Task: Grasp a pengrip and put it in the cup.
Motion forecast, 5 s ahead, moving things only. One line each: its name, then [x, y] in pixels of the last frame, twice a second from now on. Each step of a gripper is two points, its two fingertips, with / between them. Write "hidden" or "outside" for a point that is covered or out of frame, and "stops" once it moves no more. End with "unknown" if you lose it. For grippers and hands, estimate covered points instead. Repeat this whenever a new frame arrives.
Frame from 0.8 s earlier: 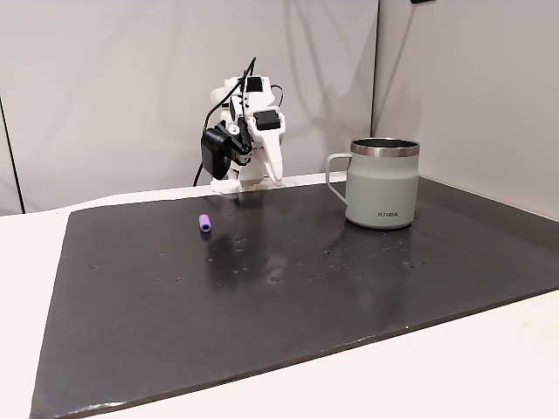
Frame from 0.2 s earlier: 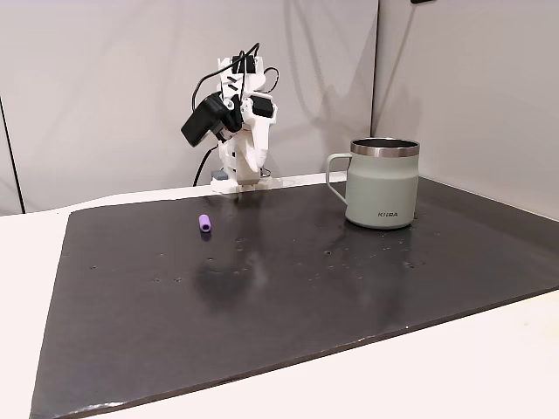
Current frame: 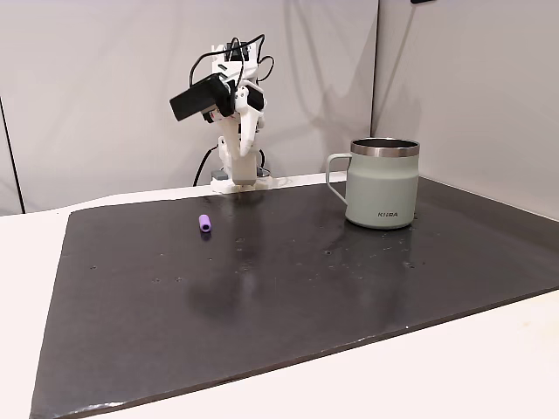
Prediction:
purple pen grip: [204, 223] [204, 223] [204, 223] [204, 223] [204, 223] [207, 219] [218, 200] [229, 180] [262, 158] [311, 136] [359, 114]
white robot gripper: [237, 159]/[243, 155] [193, 121]/[204, 121] [168, 143]/[200, 141] [152, 169]/[202, 166] [168, 203]/[218, 203] [179, 217]/[228, 216] [199, 199]/[234, 199] [218, 181]/[239, 182] [255, 160]/[270, 162] [304, 138]/[318, 139] [353, 116]/[367, 115]

